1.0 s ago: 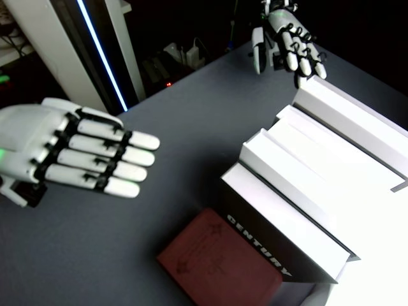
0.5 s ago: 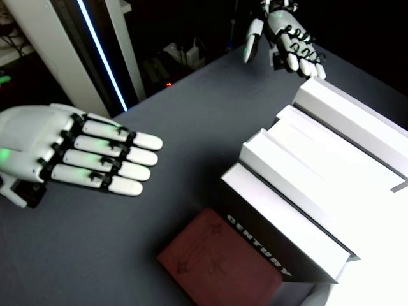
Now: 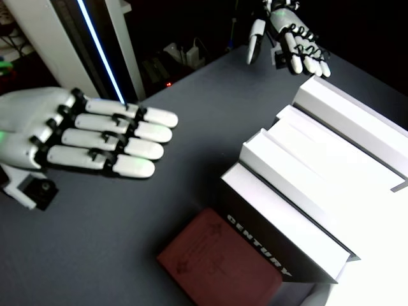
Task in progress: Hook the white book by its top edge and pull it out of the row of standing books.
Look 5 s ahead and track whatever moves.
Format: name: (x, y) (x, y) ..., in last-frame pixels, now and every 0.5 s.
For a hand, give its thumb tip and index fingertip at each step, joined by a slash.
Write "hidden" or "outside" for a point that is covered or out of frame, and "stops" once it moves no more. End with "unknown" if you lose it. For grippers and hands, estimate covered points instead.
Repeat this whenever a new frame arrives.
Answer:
white hardcover book: (291, 208) (291, 208) (292, 207) (296, 207) (293, 209) (292, 210) (281, 198) (268, 183) (248, 164) (234, 158) (228, 164)
left robot hand: (129, 121)/(176, 120) (180, 133)/(245, 125) (202, 148)/(268, 143) (214, 151)/(279, 146) (207, 140)/(273, 135) (209, 137)/(276, 132) (196, 126)/(259, 121) (178, 112)/(236, 107) (154, 100)/(206, 96) (137, 95)/(184, 97) (127, 95)/(170, 104)
right robot hand: (249, 62)/(298, 71) (251, 63)/(302, 73) (252, 64)/(302, 75) (252, 64)/(302, 76) (254, 67)/(302, 78) (253, 67)/(302, 79) (254, 67)/(302, 79) (255, 68)/(303, 79) (257, 66)/(306, 74) (259, 65)/(310, 70) (260, 65)/(312, 68)

